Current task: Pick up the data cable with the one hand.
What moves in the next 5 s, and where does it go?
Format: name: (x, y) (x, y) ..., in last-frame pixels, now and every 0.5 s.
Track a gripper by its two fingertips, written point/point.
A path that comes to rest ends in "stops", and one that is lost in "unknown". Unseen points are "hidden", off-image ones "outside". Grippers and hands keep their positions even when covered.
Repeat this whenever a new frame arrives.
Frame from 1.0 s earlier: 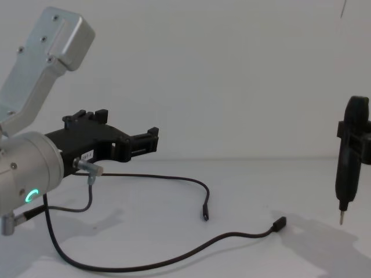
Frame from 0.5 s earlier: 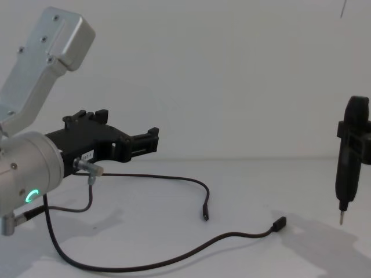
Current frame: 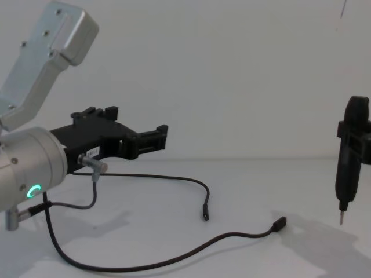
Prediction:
black data cable: (145, 226) (145, 226) (145, 226) (145, 226) (145, 226) (145, 226) (145, 225) (145, 218) (145, 211) (146, 208) (146, 207)
black test pen: (351, 154) (351, 154) (351, 154) (351, 154) (351, 154) (351, 154) (351, 154) (351, 154) (350, 143) (342, 121) (330, 111)
left gripper: (112, 112)/(163, 130) (146, 120)/(193, 142) (173, 149)/(217, 180) (187, 183)/(227, 220) (201, 205)/(239, 240) (216, 226)/(243, 249) (223, 231)/(234, 241) (223, 215)/(227, 219) (220, 194)/(225, 199) (220, 186)/(224, 191) (220, 184)/(224, 189)
right gripper: (343, 130)/(359, 127) (343, 130)/(359, 127) (343, 130)/(359, 127) (343, 130)/(359, 127) (343, 130)/(359, 127) (343, 130)/(359, 127) (343, 130)/(359, 127) (343, 130)/(359, 127) (343, 119)/(360, 117) (337, 96)/(355, 96) (326, 86)/(345, 87)

